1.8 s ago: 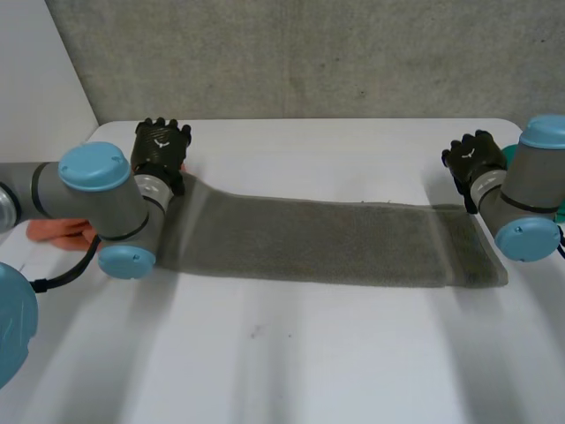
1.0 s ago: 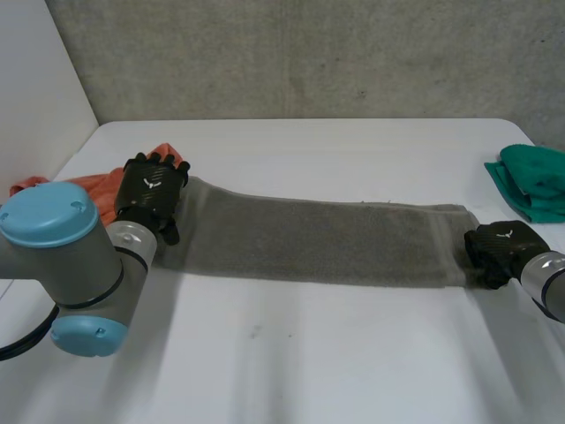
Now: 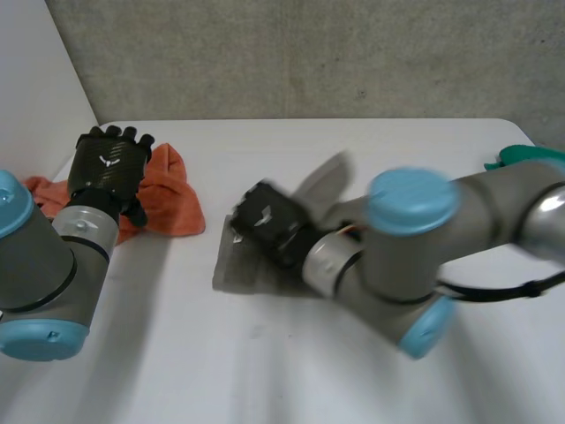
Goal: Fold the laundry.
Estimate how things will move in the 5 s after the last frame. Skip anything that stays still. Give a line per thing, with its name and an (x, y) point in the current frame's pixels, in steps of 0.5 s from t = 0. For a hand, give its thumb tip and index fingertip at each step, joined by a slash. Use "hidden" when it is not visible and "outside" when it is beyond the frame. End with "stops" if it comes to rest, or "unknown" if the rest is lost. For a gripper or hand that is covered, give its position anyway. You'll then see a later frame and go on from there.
gray towel: (305, 240) (309, 247) (310, 250) (309, 250) (331, 267) (324, 267) (318, 267) (318, 267) (318, 267) (318, 267) (314, 255)
left robot hand: (140, 223)/(149, 138) (227, 242)/(249, 163) (246, 254)/(269, 182) (219, 261)/(237, 197) (189, 249)/(206, 159) (243, 276)/(260, 192) (284, 286)/(303, 207) (277, 238)/(311, 153) (289, 221)/(346, 134) (290, 226)/(348, 139) (290, 228)/(346, 141)
right robot hand: (250, 247)/(234, 224) (353, 286)/(331, 231) (399, 298)/(376, 240) (408, 292)/(385, 251) (378, 246)/(353, 210) (364, 269)/(345, 215) (355, 284)/(337, 214) (356, 285)/(326, 205) (334, 329)/(303, 252) (335, 330)/(305, 254) (326, 291)/(301, 238)

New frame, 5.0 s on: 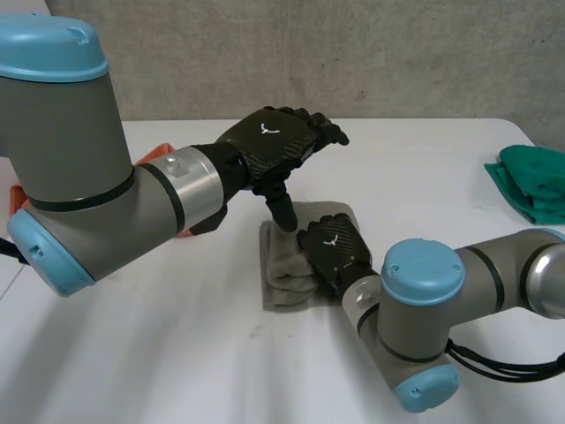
gray towel: (314, 255) (409, 230) (502, 182) (539, 180) (540, 190) stops
orange towel: (117, 201) (117, 201) (117, 201) (117, 201) (117, 201) (117, 201) (118, 201) (165, 200) (297, 287) (327, 309) (317, 271)
left robot hand: (290, 228)/(346, 141) (289, 234)/(344, 148) (289, 237)/(343, 152) (290, 240)/(345, 155) (288, 235)/(343, 148) (196, 218)/(234, 144) (106, 208)/(128, 156) (154, 200)/(173, 161) (252, 241)/(284, 167) (194, 290)/(227, 227) (172, 258)/(194, 211)
right robot hand: (326, 291)/(301, 238) (420, 244)/(397, 196) (515, 161)/(495, 117) outside outside outside (372, 299)/(341, 221) (394, 286)/(366, 206) (418, 260)/(393, 178) (443, 336)/(394, 259) (428, 269)/(382, 199)

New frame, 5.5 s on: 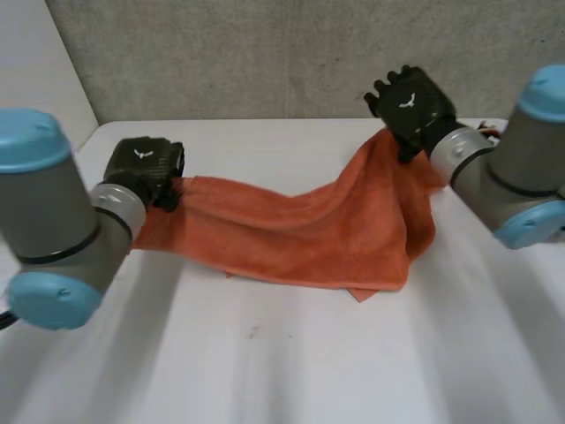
orange towel: (305, 224) (302, 232) (296, 229) (296, 228) (308, 236) (300, 245) (298, 238) (297, 232) stops
left robot hand: (170, 207)/(179, 175) (177, 223)/(183, 163) (188, 266)/(201, 204) (204, 296)/(221, 235) (219, 266)/(227, 218) (186, 211)/(197, 176) (189, 222)/(202, 183) (192, 233)/(208, 189) (195, 244)/(212, 198) (197, 258)/(211, 217) (189, 268)/(201, 230)
right robot hand: (404, 159)/(368, 98) (403, 296)/(377, 224) (388, 241)/(366, 188) (371, 195)/(352, 156) (364, 200)/(341, 158) (392, 236)/(363, 194) (400, 249)/(378, 195) (408, 262)/(393, 197) (409, 272)/(400, 202) (384, 271)/(375, 222) (408, 258)/(390, 215)

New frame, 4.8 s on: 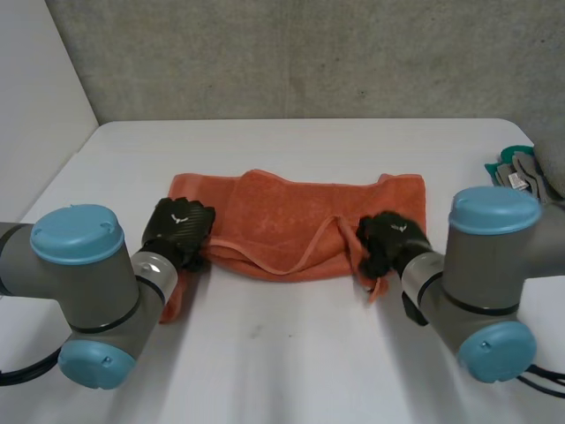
orange towel: (294, 231) (298, 225) (305, 245) (309, 112) (308, 109) (299, 217) (298, 237) (305, 260) (304, 243) stops
left robot hand: (199, 267)/(210, 228) (175, 269)/(186, 233) (137, 218)/(168, 171) (150, 120)/(163, 76) (140, 151)/(151, 101) (135, 265)/(150, 218) (113, 284)/(135, 238) (132, 262)/(152, 226) (157, 211)/(167, 177) (161, 227)/(175, 164) (166, 239)/(182, 162)
right robot hand: (369, 271)/(361, 234) (466, 239)/(433, 187) (519, 222)/(465, 178) (482, 90)/(462, 55) (478, 140)/(457, 102) (469, 284)/(438, 238) (487, 291)/(448, 246) (495, 259)/(458, 225) (474, 196)/(457, 143) (481, 245)/(464, 185) (484, 284)/(467, 231)

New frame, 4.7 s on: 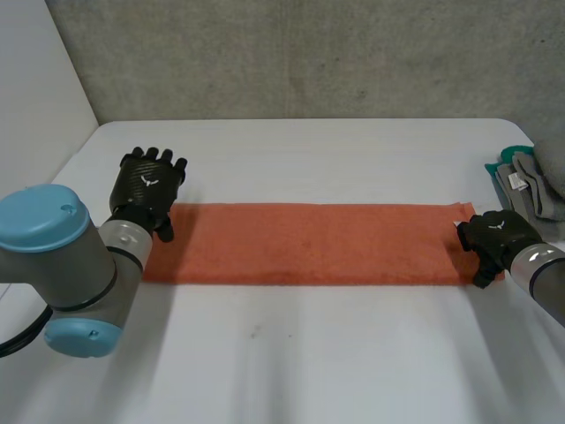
orange towel: (305, 244) (305, 244) (305, 244) (305, 244) (306, 243) (318, 245) (318, 248) (279, 249) (269, 251) (277, 253) (322, 269)
left robot hand: (167, 238)/(183, 162) (166, 240)/(182, 163) (165, 241)/(181, 164) (164, 243)/(180, 165) (165, 245)/(181, 167) (154, 233)/(167, 153) (150, 219)/(162, 137) (181, 227)/(199, 147) (187, 236)/(206, 157) (177, 245)/(192, 168) (174, 220)/(185, 132)
right robot hand: (479, 284)/(462, 231) (487, 284)/(470, 232) (495, 285)/(478, 233) (502, 286)/(486, 234) (504, 282)/(489, 237) (496, 238)/(476, 200) (437, 205)/(410, 154) (348, 247)/(324, 182) (335, 273)/(314, 213) (373, 288)/(355, 245) (395, 242)/(365, 198)

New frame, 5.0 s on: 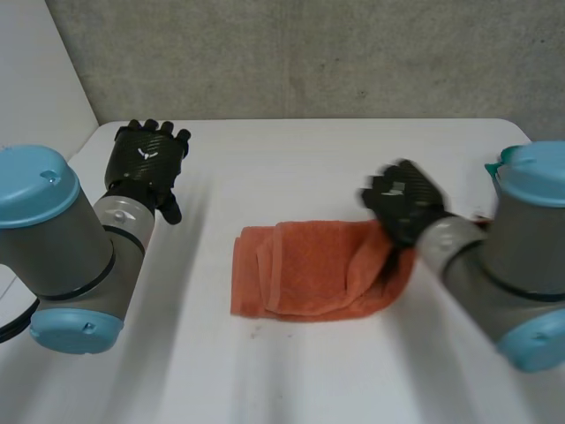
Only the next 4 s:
orange towel: (322, 269) (294, 268) (285, 269) (284, 269) (283, 269) (283, 265) (402, 223) (503, 149) (563, 104)
left robot hand: (174, 220)/(185, 132) (219, 224)/(235, 135) (241, 295)/(254, 216) (258, 244)/(303, 155) (269, 231)/(328, 140) (269, 234)/(326, 145) (266, 232)/(322, 143) (271, 231)/(326, 140) (275, 231)/(328, 139)
right robot hand: (395, 242)/(365, 198) (350, 249)/(329, 174) (337, 291)/(319, 223) (314, 320)/(286, 239) (305, 329)/(270, 255) (296, 306)/(269, 251) (411, 248)/(387, 207) outside outside

